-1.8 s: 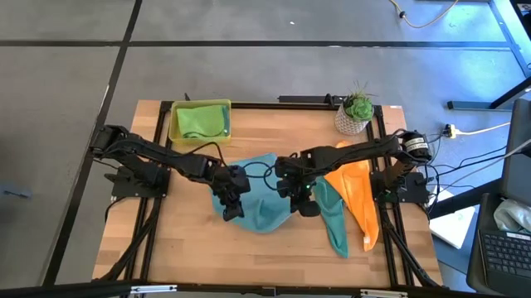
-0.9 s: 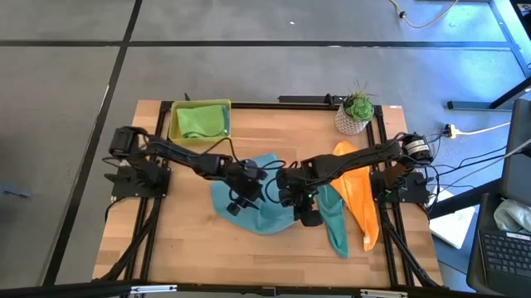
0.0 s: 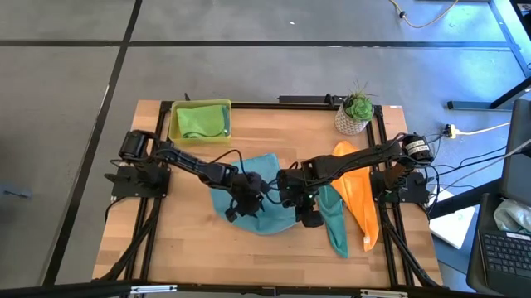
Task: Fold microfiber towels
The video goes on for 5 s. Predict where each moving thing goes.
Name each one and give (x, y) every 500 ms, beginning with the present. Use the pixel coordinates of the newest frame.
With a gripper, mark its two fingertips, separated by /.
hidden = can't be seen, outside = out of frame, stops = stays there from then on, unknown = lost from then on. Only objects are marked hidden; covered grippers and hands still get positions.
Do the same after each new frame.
robot's left gripper: (263, 211)/(257, 216) (261, 210)/(255, 215) (263, 208)/(263, 208) (236, 212)/(236, 212) (234, 233)/(234, 233) (233, 244)/(233, 244) (219, 229)/(219, 229) (249, 229)/(250, 230) (254, 245)/(252, 252) stops
robot's right gripper: (297, 222)/(297, 221) (297, 222)/(297, 221) (298, 222)/(298, 221) (301, 212)/(300, 212) (298, 201)/(298, 200) (299, 202)/(299, 201) (291, 189)/(290, 189) stops

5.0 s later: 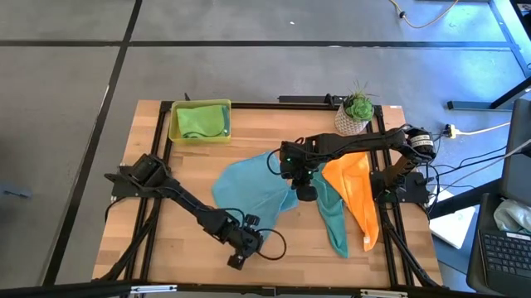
light blue microfiber towel: (254, 196) (254, 196) (259, 193) (259, 167) (261, 143) (265, 132) (268, 126) (266, 144) (264, 167) (265, 200) (265, 197)
robot's left gripper: (257, 243)/(255, 250) (255, 251)/(255, 251) (243, 231)/(243, 231) (213, 160)/(213, 160) (203, 122)/(203, 122) (210, 108)/(210, 108) (212, 104)/(212, 104) (217, 109)/(217, 109) (224, 183)/(224, 183) (223, 212)/(223, 212) (224, 196)/(224, 196)
robot's right gripper: (292, 189)/(292, 189) (294, 191)/(294, 190) (307, 190)/(307, 189) (302, 133)/(302, 132) (297, 94)/(297, 93) (309, 83)/(310, 82) (314, 83)/(315, 82) (312, 95)/(313, 95) (314, 185)/(314, 184) (310, 201)/(310, 200) (306, 186)/(306, 186)

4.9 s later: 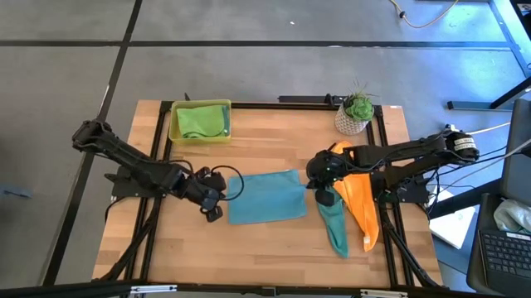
robot's left gripper: (224, 197)/(224, 197) (225, 191)/(225, 191) (227, 182)/(227, 182) (228, 185)/(228, 185) (227, 179)/(230, 183) (224, 178)/(227, 183) (236, 203)/(236, 209) (233, 217)/(232, 225) (236, 216)/(234, 226) (235, 215)/(235, 225) (232, 224)/(232, 225)
robot's right gripper: (307, 188)/(307, 187) (304, 178)/(304, 178) (302, 181)/(302, 179) (301, 170)/(301, 170) (301, 171)/(303, 166) (309, 173)/(312, 167) (304, 198)/(305, 193) (305, 211)/(305, 204) (303, 215)/(301, 204) (303, 217)/(302, 209) (309, 214)/(308, 213)

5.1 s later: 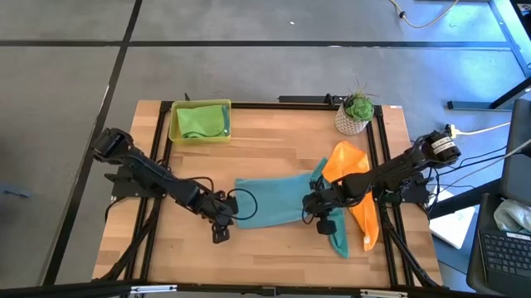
light blue microfiber towel: (275, 200) (275, 201) (275, 201) (273, 204) (264, 201) (255, 199) stops
robot's left gripper: (232, 224)/(232, 224) (230, 220)/(230, 220) (247, 191)/(247, 191) (243, 201)/(243, 201) (237, 217)/(237, 217) (236, 225)/(236, 225) (234, 215)/(234, 215) (215, 192)/(215, 192) stops
robot's right gripper: (308, 214)/(308, 213) (311, 218)/(311, 208) (298, 204)/(302, 197) (291, 190)/(294, 187) (268, 178)/(271, 174) (250, 172)/(251, 168) (259, 163)/(261, 159) (246, 214)/(245, 209) (255, 246)/(252, 234) (257, 247)/(252, 236) (257, 243)/(256, 240)

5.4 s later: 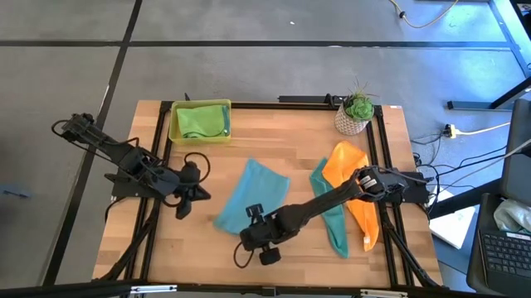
light blue microfiber towel: (252, 201) (253, 199) (253, 197) (253, 197) (254, 197) (256, 197) (256, 195) (254, 190) (256, 188) (262, 190) (264, 187)
robot's left gripper: (211, 197)/(211, 197) (210, 212)/(208, 220) (220, 218)/(220, 227) (222, 218)/(223, 227) (223, 217)/(223, 221) (228, 219)/(228, 219) (228, 215)/(228, 215) (226, 207)/(226, 207) (235, 191)/(235, 191) (243, 180)/(243, 180) (245, 173)/(245, 173)
robot's right gripper: (252, 236)/(252, 235) (249, 209)/(249, 208) (249, 207)/(249, 206) (250, 204)/(250, 203) (252, 204)/(252, 203) (254, 203)/(254, 203) (263, 203)/(263, 203) (272, 205)/(272, 204) (280, 189)/(280, 188) (286, 185)/(286, 184) (286, 179)/(286, 178)

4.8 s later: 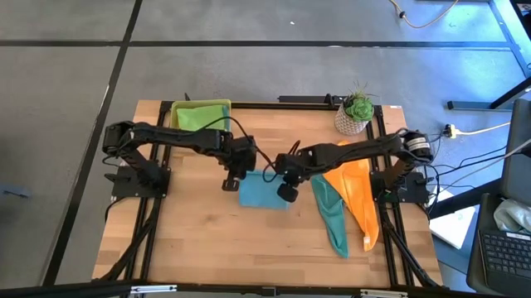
light blue microfiber towel: (263, 189) (266, 185) (266, 184) (266, 183) (265, 183) (265, 183) (265, 183) (263, 183) (260, 184) (257, 186) (253, 185)
teal microfiber towel: (330, 204) (330, 204) (330, 204) (330, 204) (330, 204) (330, 204) (330, 204) (329, 204) (324, 203) (318, 202) (315, 201)
robot's left gripper: (245, 174)/(245, 174) (248, 171)/(248, 171) (246, 169)/(246, 170) (242, 161)/(242, 163) (244, 169)/(244, 171) (240, 177)/(242, 180) (237, 180)/(239, 182) (236, 189)/(237, 191) (238, 182)/(240, 184) (240, 168)/(241, 171) (239, 161)/(238, 168)
robot's right gripper: (286, 183)/(287, 183) (286, 171)/(286, 171) (283, 169)/(283, 168) (281, 166)/(282, 163) (284, 169)/(287, 163) (287, 178)/(293, 176) (282, 183)/(289, 182) (278, 181)/(284, 181) (276, 179)/(276, 179) (266, 179)/(266, 179) (264, 178)/(264, 178)

